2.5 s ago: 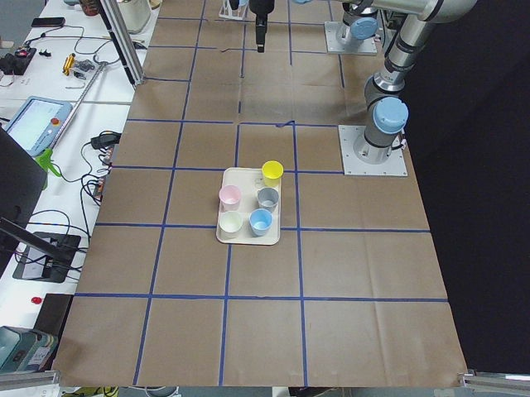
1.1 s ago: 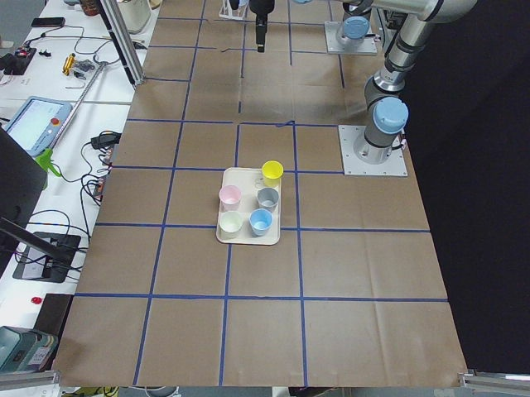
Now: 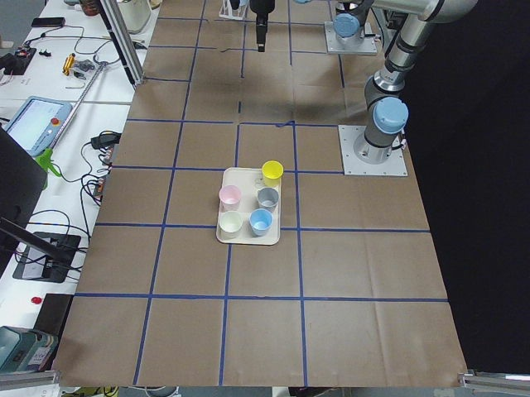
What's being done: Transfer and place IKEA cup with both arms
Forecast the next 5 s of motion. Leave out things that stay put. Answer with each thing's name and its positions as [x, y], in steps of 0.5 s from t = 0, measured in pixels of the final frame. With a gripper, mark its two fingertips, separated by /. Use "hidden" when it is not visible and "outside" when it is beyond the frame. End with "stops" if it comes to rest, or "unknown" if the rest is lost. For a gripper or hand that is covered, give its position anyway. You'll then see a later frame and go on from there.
light blue cup: hidden hidden hidden hidden hidden hidden hidden hidden [258, 1] [257, 8] [256, 16]
robot's left gripper: [261, 53]/[263, 36] [261, 53]/[262, 36] [261, 53]/[263, 36] [261, 53]/[263, 36] [261, 53]/[263, 36] [260, 55]/[261, 37] [266, 68]/[267, 44] [274, 73]/[277, 45] [274, 68]/[279, 40] [262, 49]/[265, 21] [254, 34]/[255, 7]
robot's right gripper: outside outside outside outside outside outside outside outside outside [255, 1]/[258, 17] [257, 5]/[260, 22]

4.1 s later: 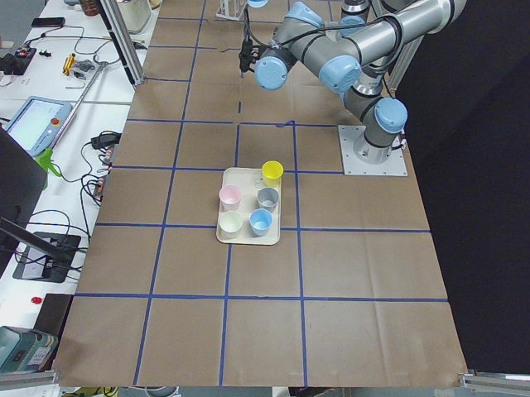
light blue cup: [258, 1] [257, 9] [256, 17] hidden hidden hidden hidden hidden hidden hidden [244, 132]
robot's left gripper: [273, 66]/[278, 38] [261, 46]/[263, 19] [254, 32]/[254, 5] [256, 25]/outside [260, 13]/[260, 2] [261, 6]/[261, 5] [261, 5]/[261, 4] [263, 4]/[263, 3] [270, 45]/[270, 45] [257, 92]/[257, 91] [241, 134]/[241, 133]
robot's right gripper: outside [255, 3]/[258, 19] [258, 5]/[260, 22] [258, 5]/[260, 22] [258, 5]/[260, 22] [256, 3]/[259, 22] outside/[259, 22] outside/[253, 6] outside outside outside

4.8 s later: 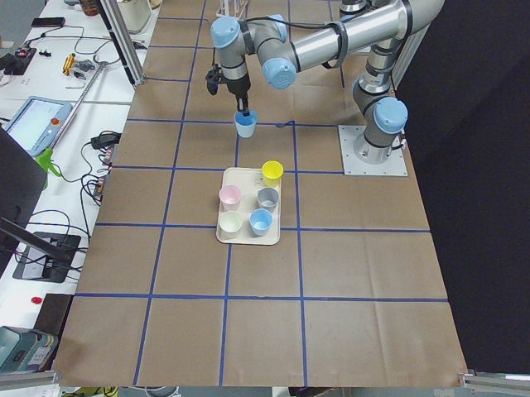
light blue cup: [245, 124] [243, 142] [242, 159] [240, 174] stops
robot's left gripper: [247, 116]/[247, 116] [238, 149]/[238, 148] [241, 162]/[240, 161] [243, 166]/[242, 166] [243, 170]/[242, 163] [241, 164]/[241, 146] [248, 118]/[249, 101] [258, 72]/[259, 57] [258, 57]/[261, 42] [256, 54]/[259, 38] [255, 53]/[257, 37]

